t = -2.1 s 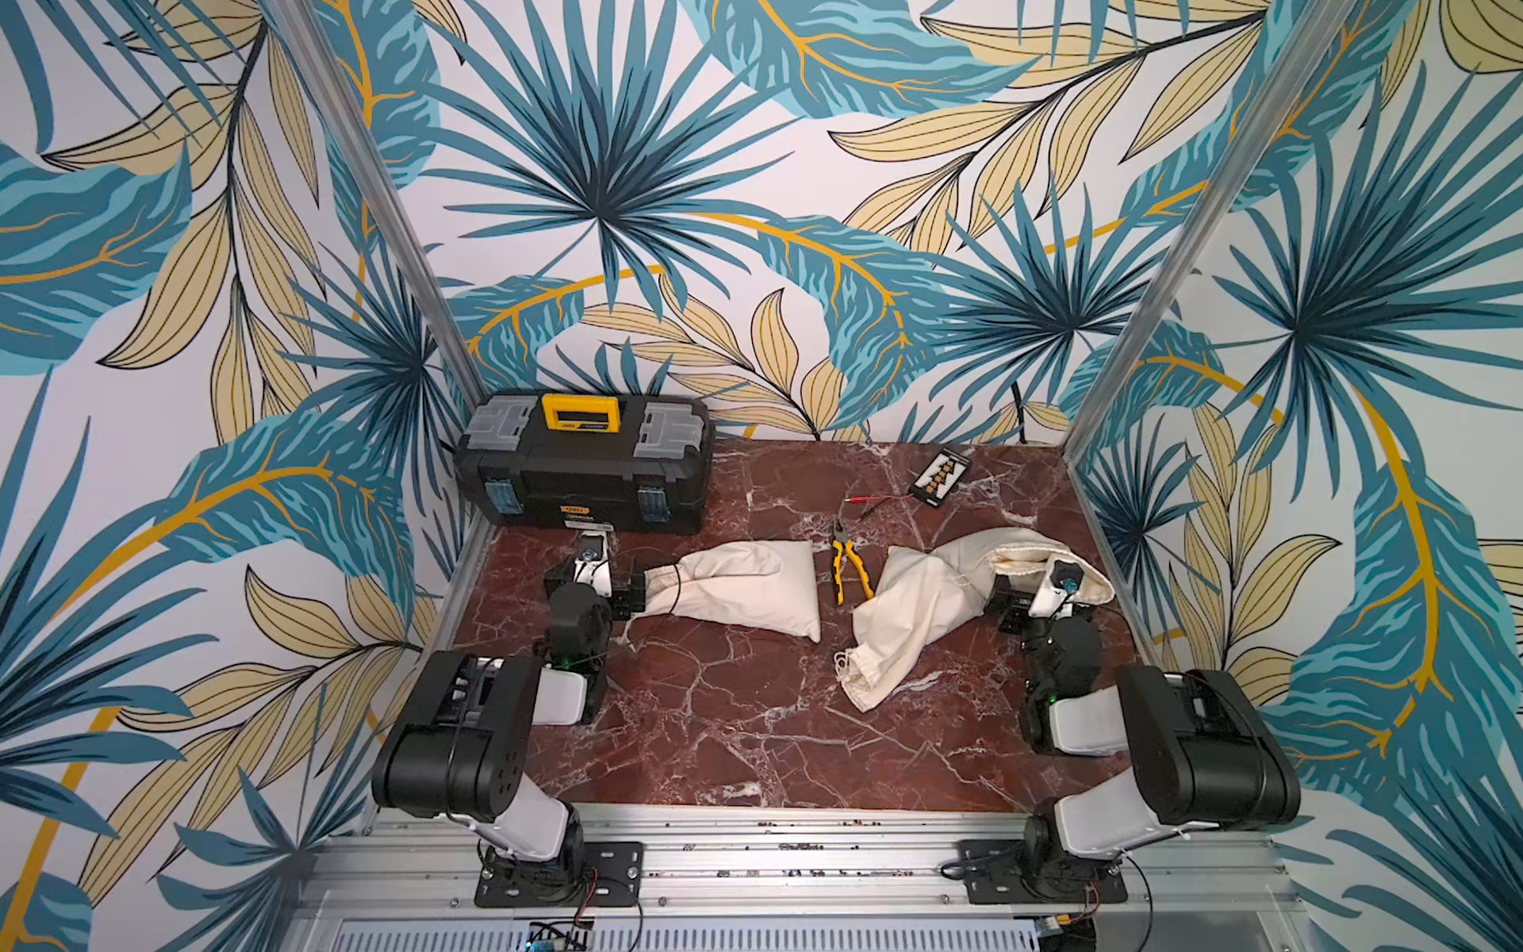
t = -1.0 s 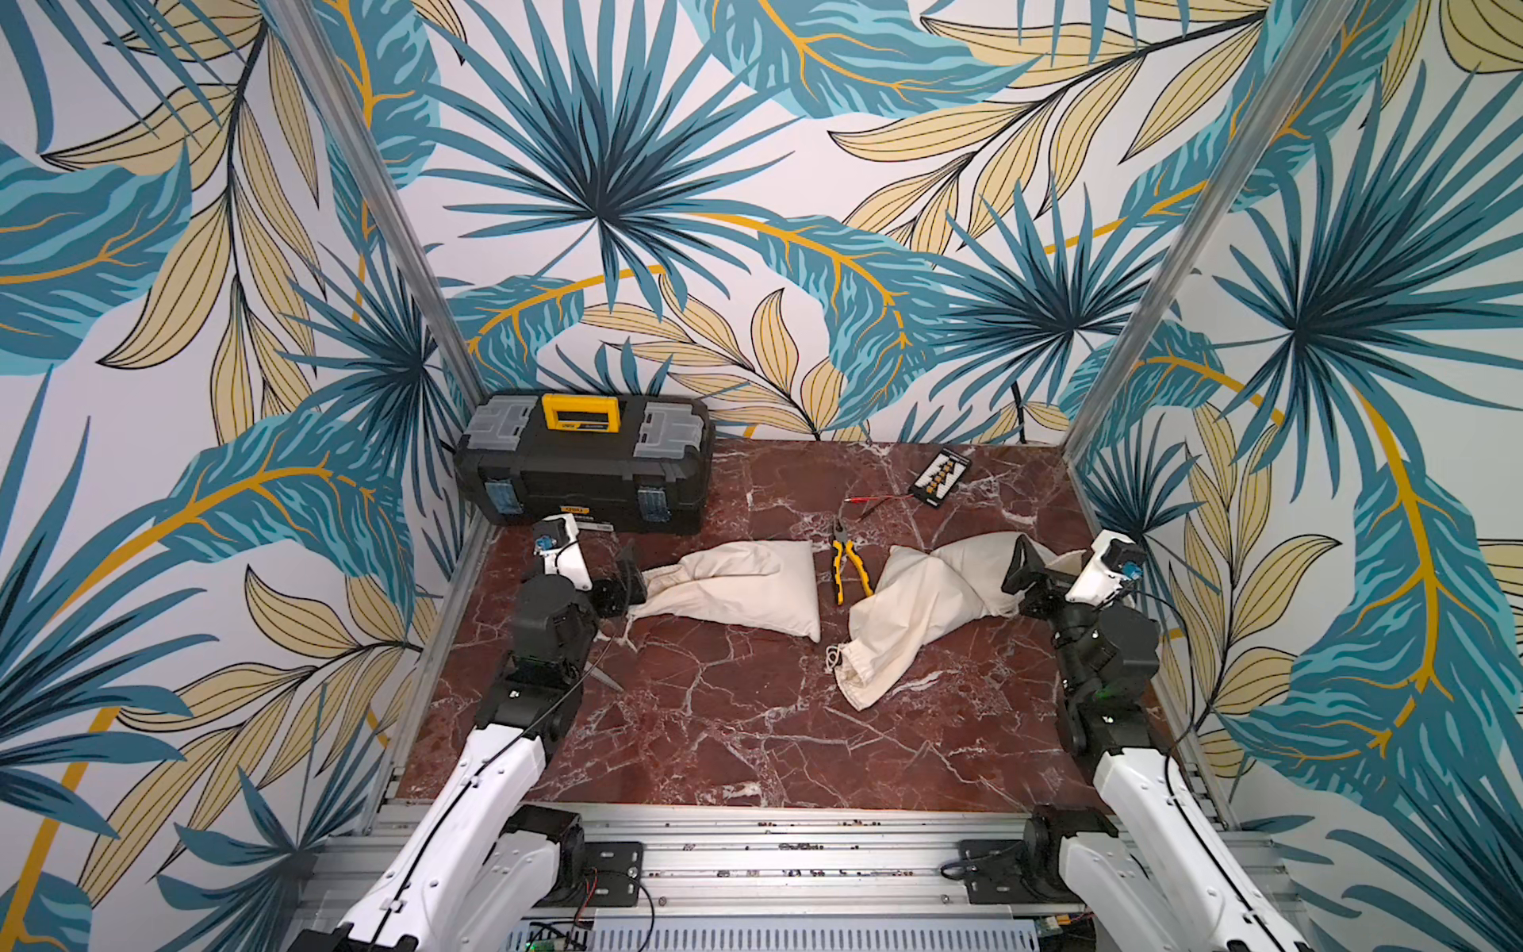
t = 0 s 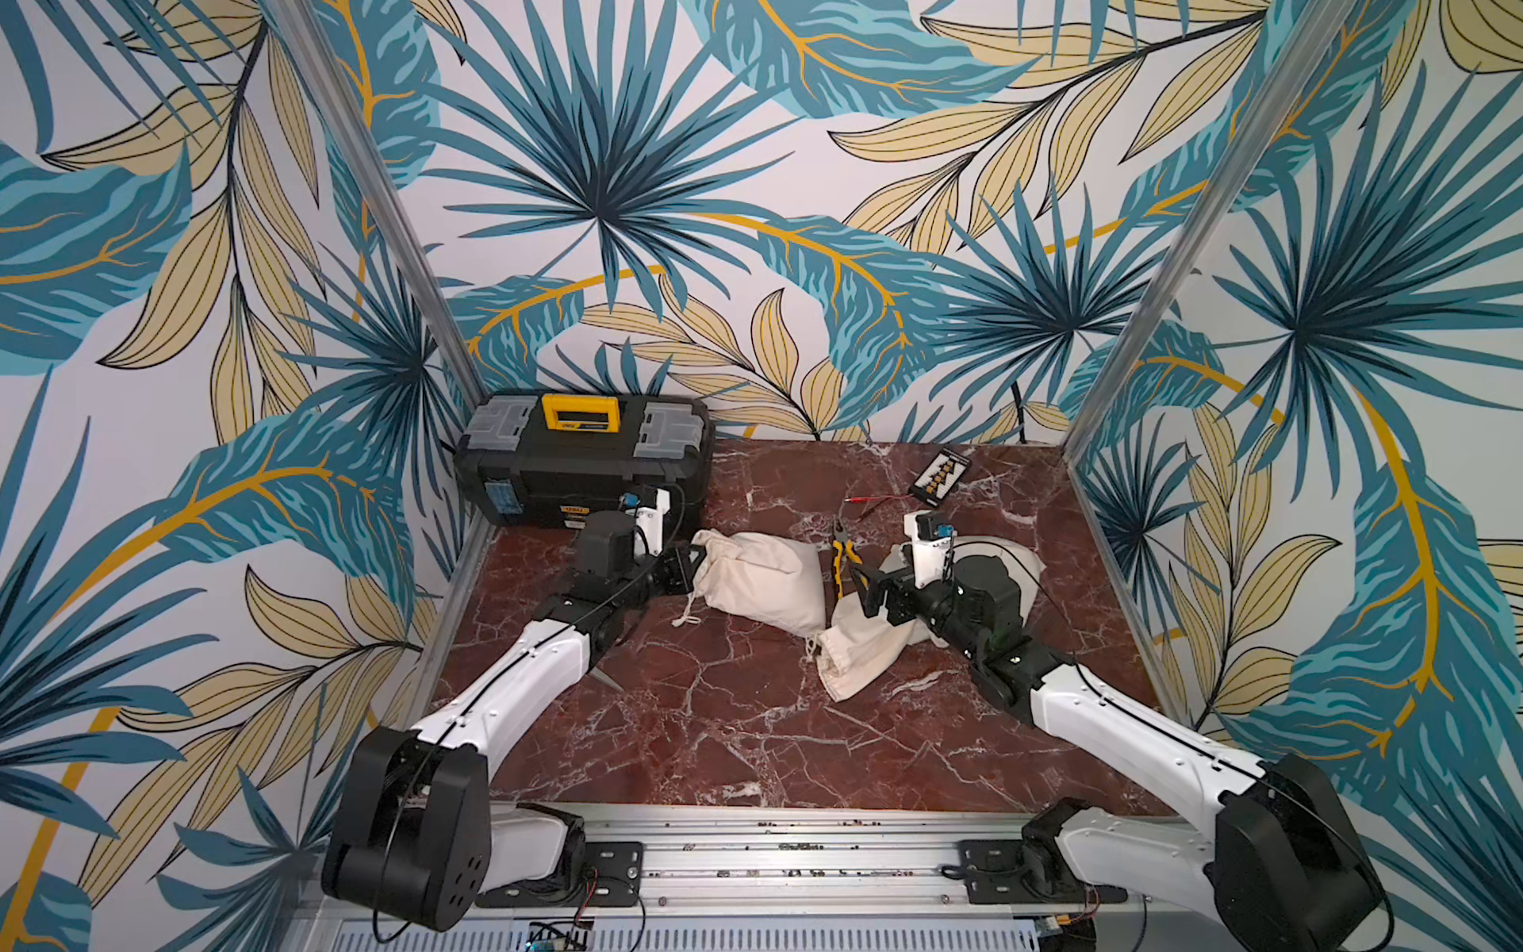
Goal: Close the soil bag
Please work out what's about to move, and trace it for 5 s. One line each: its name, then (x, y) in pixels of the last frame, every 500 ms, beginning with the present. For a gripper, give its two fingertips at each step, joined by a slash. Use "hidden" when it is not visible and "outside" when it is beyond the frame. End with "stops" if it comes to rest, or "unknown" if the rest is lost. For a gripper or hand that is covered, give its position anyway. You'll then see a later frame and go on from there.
cream drawstring cloth bag: (766, 581) (777, 576) (783, 569) (790, 562) (792, 561) (779, 561) (696, 571) (726, 556) (739, 557) stops
robot's left gripper: (705, 552)/(705, 552) (737, 539)/(738, 539) (744, 527)/(744, 527) (764, 514)/(765, 514) (767, 508)/(768, 508) (734, 499)/(735, 498) (656, 480)/(688, 473) (690, 468)/(748, 487) (765, 454)/(807, 480) (772, 445)/(786, 453) (753, 467)/(766, 472)
robot's right gripper: (850, 567)/(900, 550) (911, 590)/(974, 598) (937, 584)/(1000, 602) (775, 580)/(800, 566) (751, 588)/(768, 576) (777, 540)/(779, 539) (766, 429)/(768, 428) (786, 414)/(787, 412) (796, 426)/(798, 424) (819, 439)/(821, 437) (938, 465)/(940, 464)

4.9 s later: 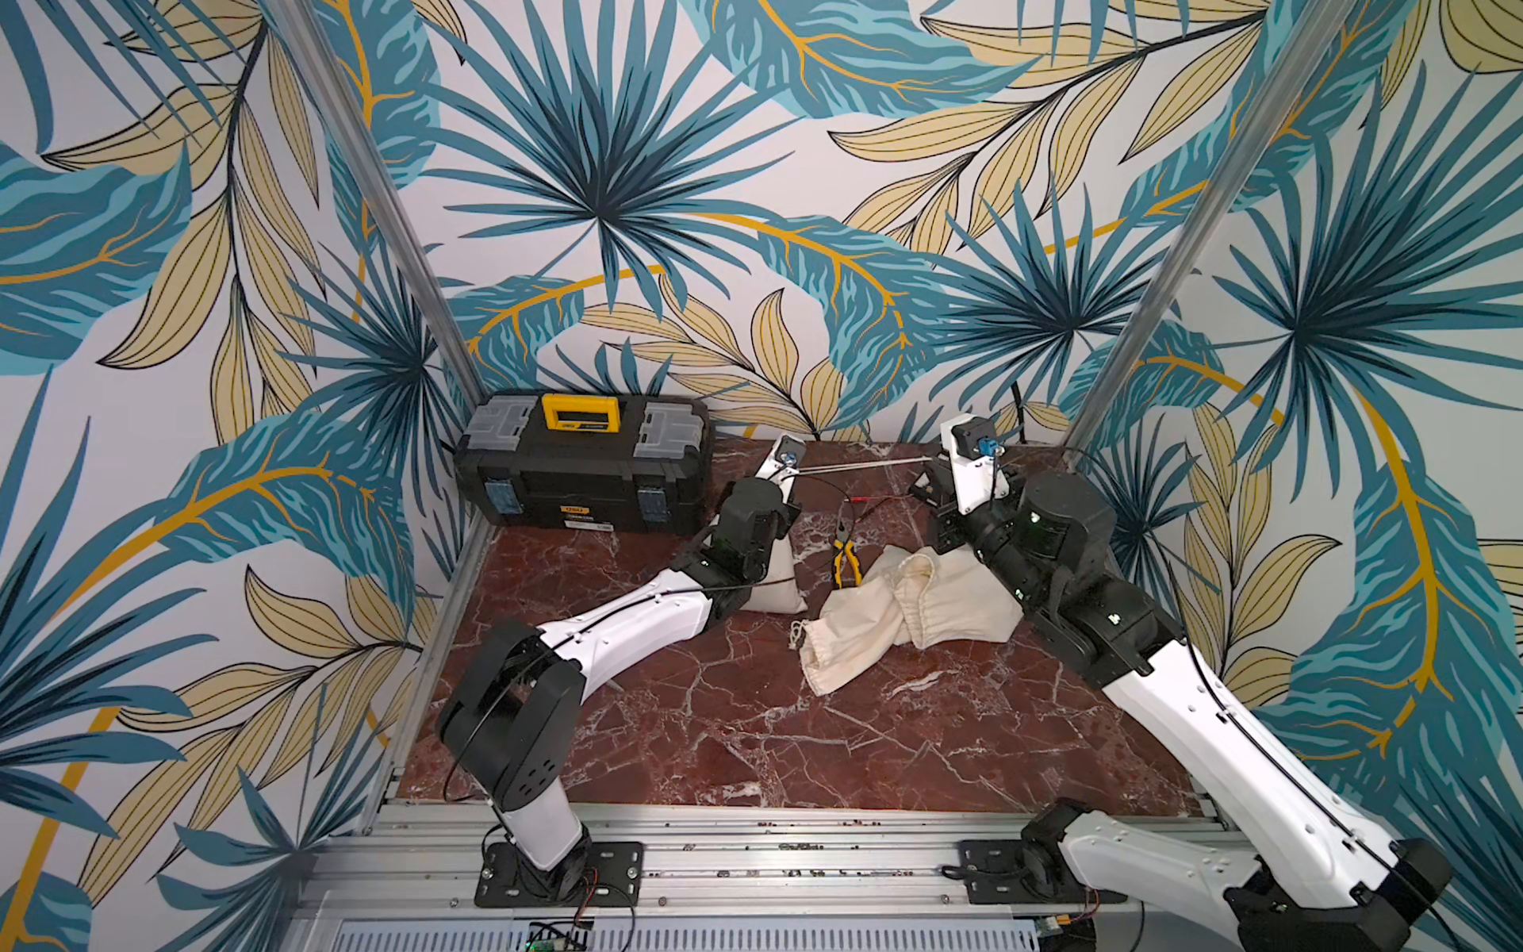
cream drawstring cloth bag: (757, 559) (709, 545) (690, 621) (735, 631) (735, 631) (738, 633) (756, 613) (733, 609) (709, 623) stops
robot's left gripper: (756, 464)/(769, 469) (683, 477)/(691, 479) (716, 526)/(755, 547) (800, 505)/(833, 537) (834, 511)/(847, 522) (818, 536)/(824, 540) (775, 558)/(783, 562) (730, 538)/(732, 539) (703, 572)/(726, 583) (798, 536)/(831, 568) (832, 539)/(842, 551)
robot's right gripper: (931, 460)/(933, 459) (892, 473)/(894, 472) (879, 463)/(881, 462) (886, 462)/(888, 461) (893, 462)/(895, 461) (941, 486)/(943, 486) (998, 496)/(1000, 496) (973, 515)/(975, 515) (922, 511)/(924, 511) (923, 492)/(924, 492) (931, 489)/(933, 488)

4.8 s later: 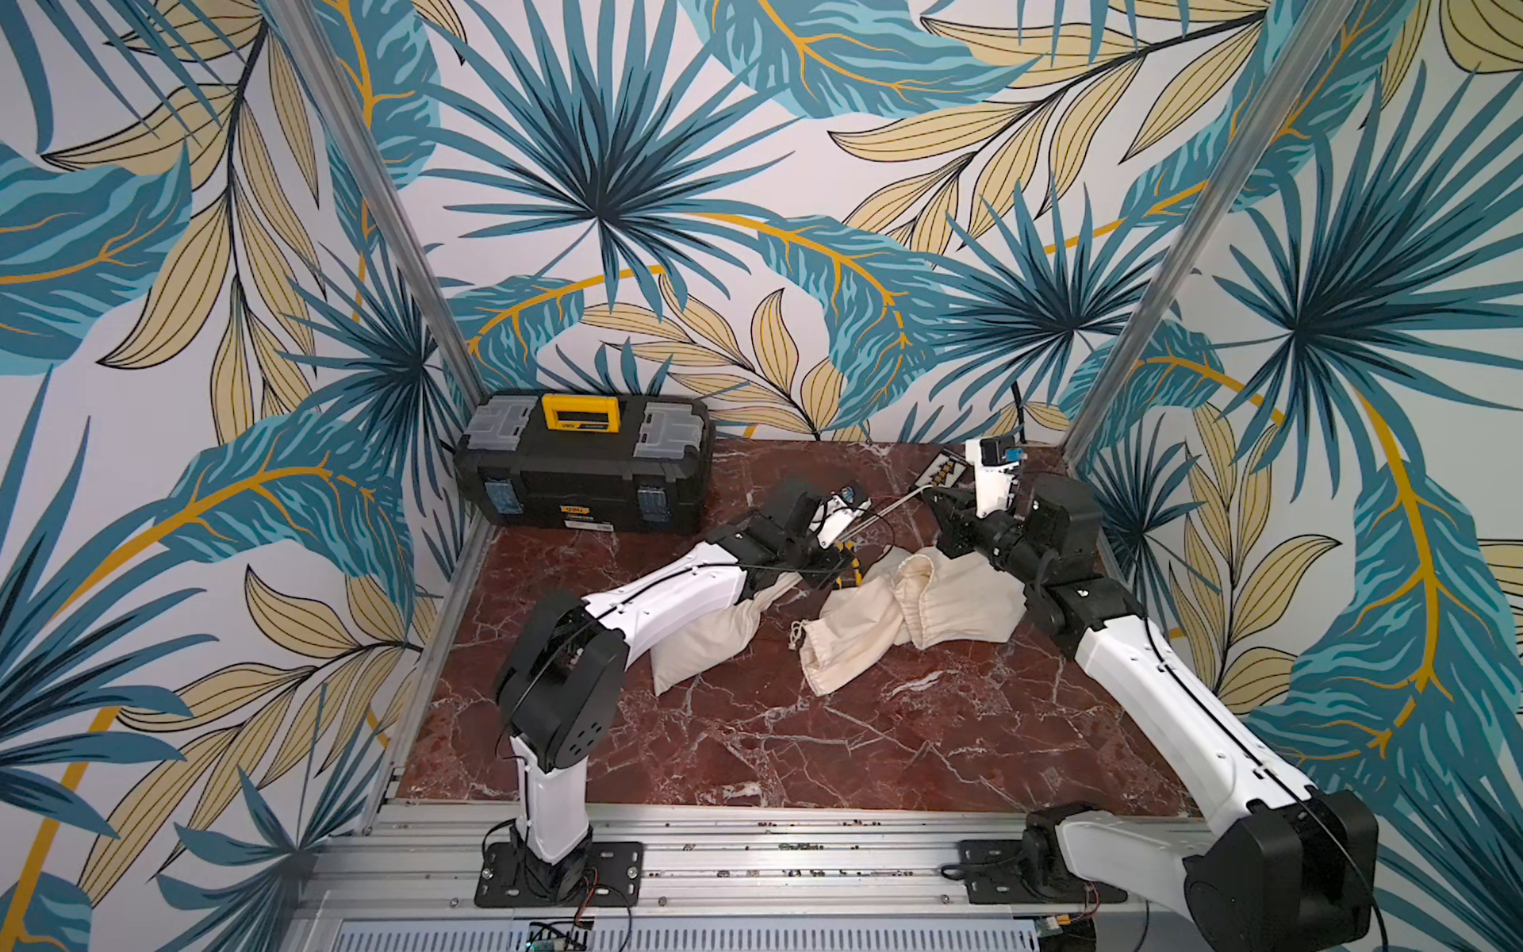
cream drawstring cloth bag: (719, 626) (721, 626) (717, 620) (656, 600) (695, 584) (735, 574) stops
cream drawstring cloth bag: (861, 624) (861, 624) (861, 624) (861, 624) (861, 624) (867, 612) (868, 590) (848, 589) (827, 586) (804, 583) (788, 581)
robot's left gripper: (828, 530)/(854, 559) (820, 538)/(825, 542) (786, 538)/(791, 541) (585, 524)/(595, 523) (585, 534)/(648, 531) (635, 544)/(699, 551) (752, 559)/(804, 588) (794, 540)/(821, 556) (779, 509)/(780, 510) stops
robot's right gripper: (925, 491)/(927, 491) (962, 515)/(964, 515) (950, 538)/(951, 538) (883, 490)/(917, 480) (799, 624)/(839, 582) (815, 616)/(816, 614) (849, 513)/(852, 512) (838, 515)/(840, 514) (862, 498)/(897, 490) (847, 508)/(888, 494) (830, 496)/(873, 480)

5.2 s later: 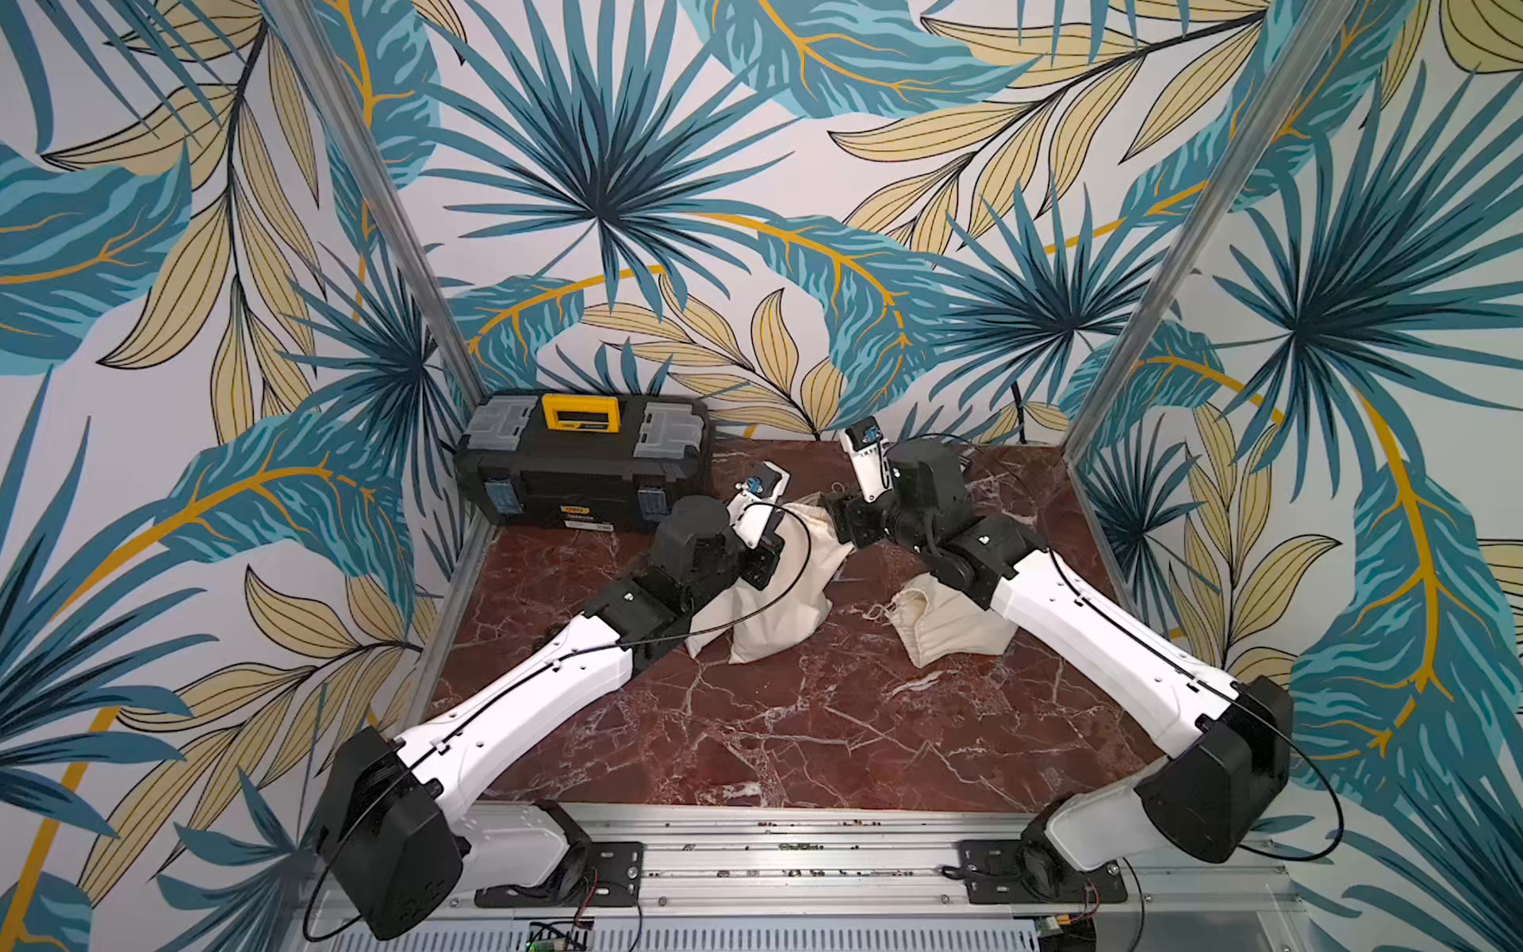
cream drawstring cloth bag: (788, 581) (788, 581) (788, 579) (788, 578) (813, 583) (827, 587) (834, 589) (838, 595) (827, 589) (783, 592) (768, 608)
robot's left gripper: (782, 514)/(783, 515) (782, 515)/(784, 516) (764, 511)/(766, 511) (743, 530)/(748, 533) (773, 488)/(804, 514) (858, 487)/(881, 512) (888, 497)/(890, 499) (858, 512)/(867, 516) (847, 508)/(851, 510) (703, 487)/(708, 489) (771, 518)/(793, 532)
robot's right gripper: (824, 499)/(869, 477) (842, 499)/(875, 479) (874, 485)/(876, 484) (900, 490)/(902, 490) (873, 442)/(875, 442) (870, 444)/(872, 443) (911, 457)/(913, 456) (987, 480)/(989, 480) (989, 503)/(991, 503) (863, 492)/(865, 491) (912, 481)/(914, 481)

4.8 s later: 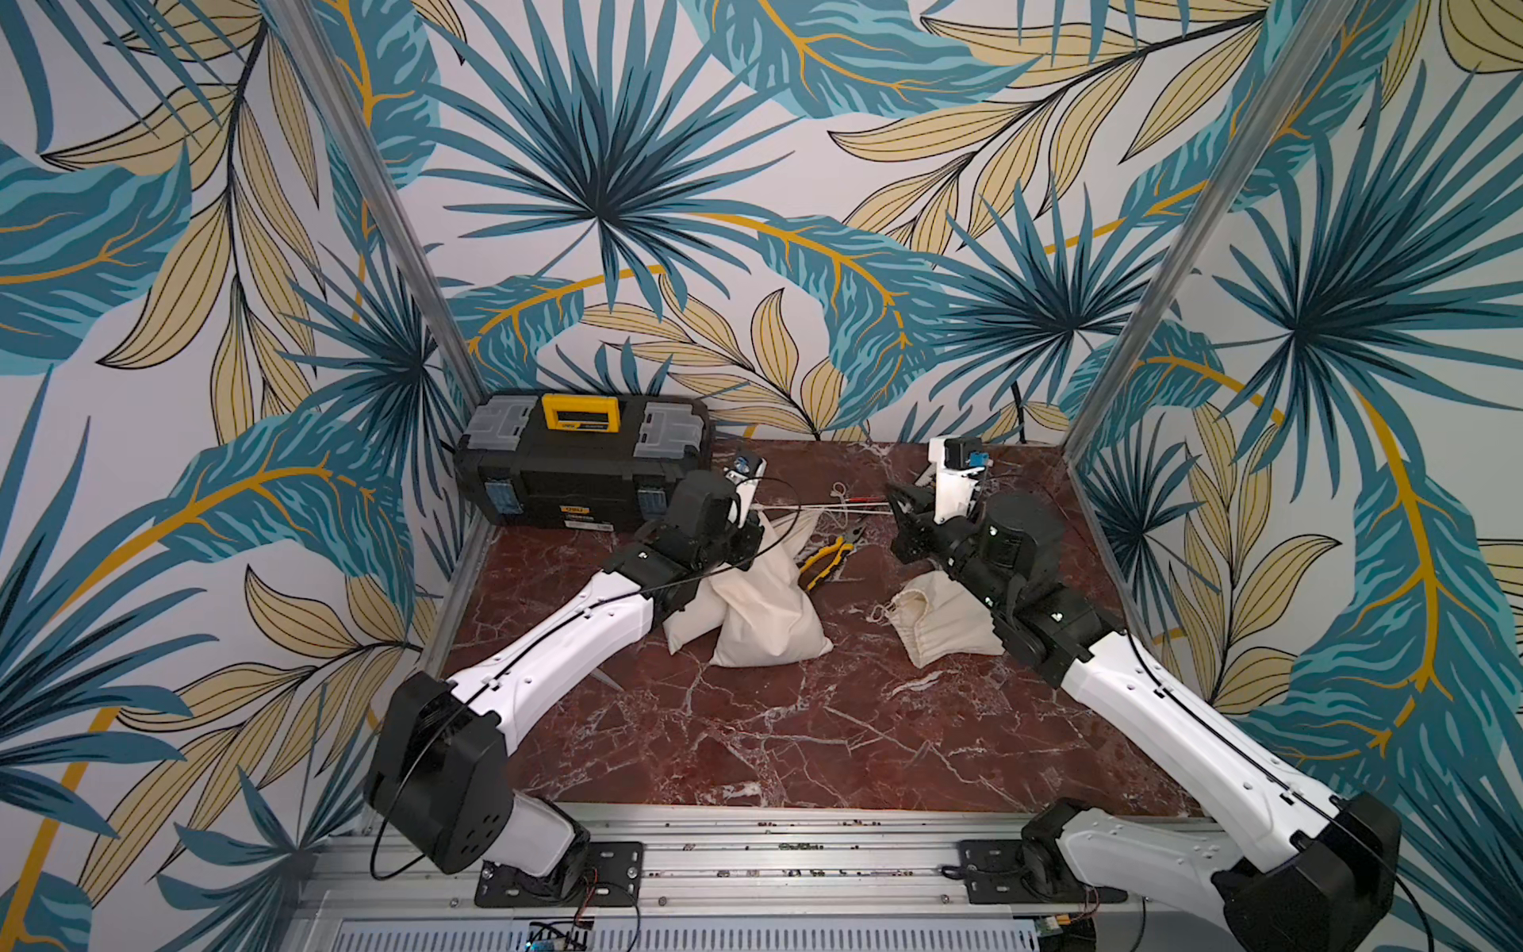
robot's left gripper: (742, 509)/(754, 515) (807, 504)/(844, 541) (850, 504)/(876, 537) (832, 499)/(837, 505) (831, 506)/(840, 513) (760, 505)/(768, 509) (733, 524)/(756, 539) (798, 524)/(836, 566) (839, 509)/(866, 563) (838, 510)/(845, 525) (845, 507)/(846, 510)
robot's right gripper: (887, 487)/(888, 486) (932, 458)/(934, 458) (931, 469)/(932, 469) (962, 489)/(963, 489) (995, 521)/(997, 521) (960, 524)/(962, 524) (940, 503)/(942, 503) (939, 487)/(940, 486) (948, 481)/(950, 480) (959, 481)/(961, 481) (992, 510)/(994, 510)

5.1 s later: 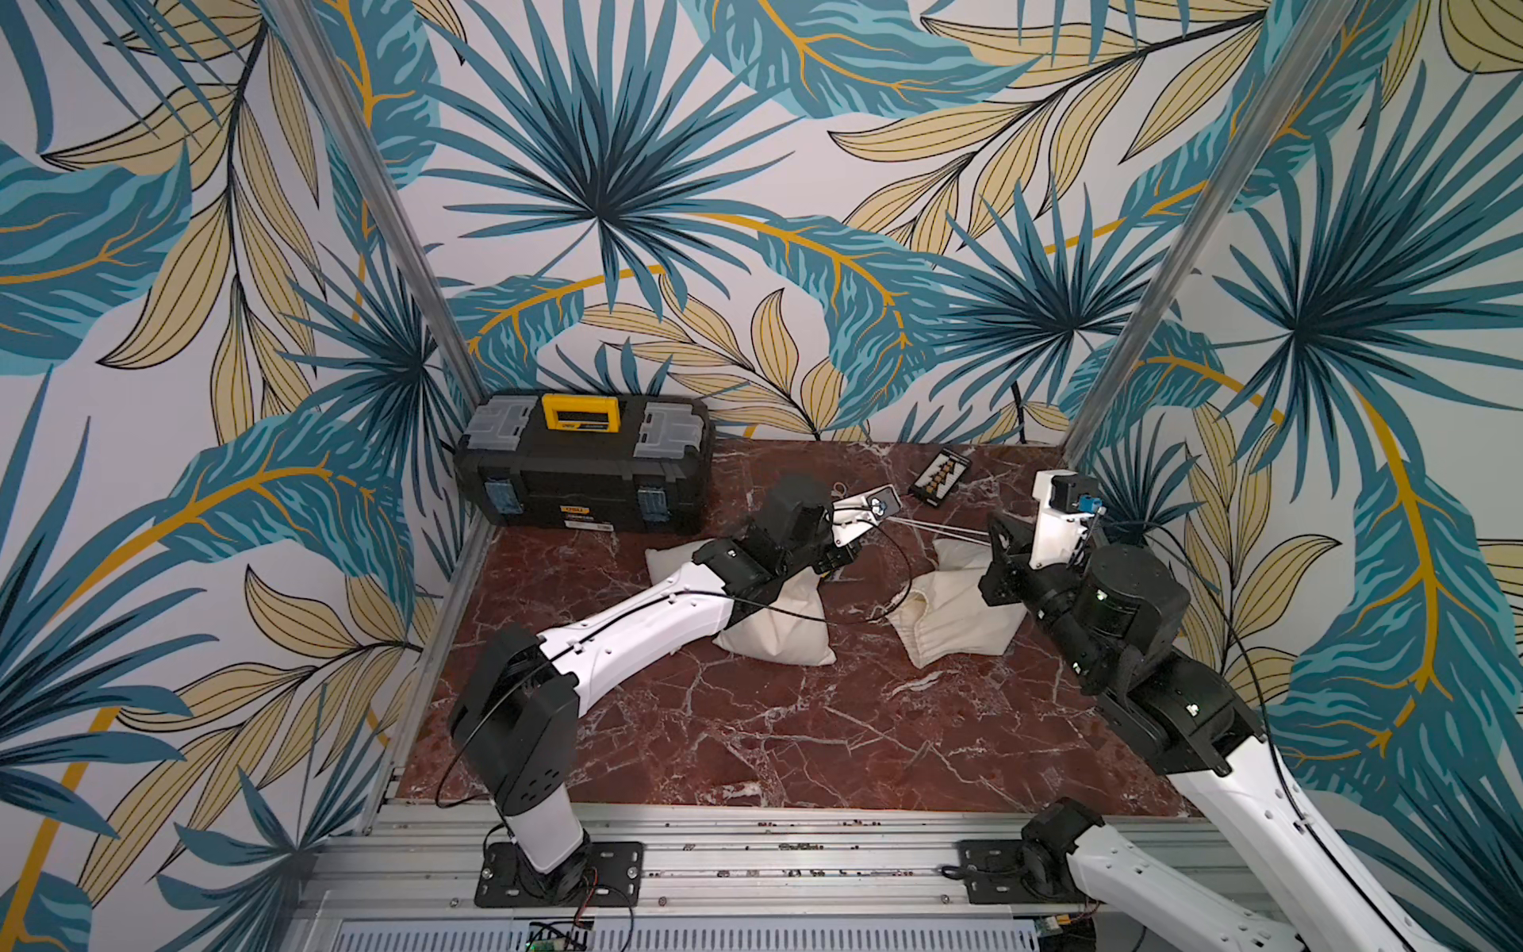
cream drawstring cloth bag: (721, 578) (721, 578) (721, 578) (712, 578) (684, 573) (672, 572) stops
cream drawstring cloth bag: (781, 612) (781, 602) (788, 576) (764, 555) (679, 560) (627, 575) (600, 601) (586, 646) (583, 654) (582, 648) (581, 641)
cream drawstring cloth bag: (961, 605) (961, 605) (961, 605) (961, 605) (961, 605) (961, 605) (962, 604) (965, 600) (958, 599) (900, 595) (842, 591)
robot's left gripper: (848, 507)/(849, 511) (825, 506)/(831, 514) (757, 512)/(766, 519) (719, 526)/(721, 527) (649, 519)/(650, 520) (588, 541)/(597, 543) (592, 534)/(644, 547) (570, 519)/(642, 524) (601, 519)/(671, 529) (675, 525)/(739, 550) (784, 549)/(836, 590)
robot's right gripper: (994, 514)/(996, 514) (983, 534)/(985, 534) (982, 534)/(984, 534) (957, 530)/(959, 530) (908, 513)/(910, 512) (820, 519)/(831, 516) (826, 574)/(874, 542) (859, 641)/(888, 586) (885, 627)/(898, 595) (860, 525)/(862, 523) (839, 478)/(842, 477)

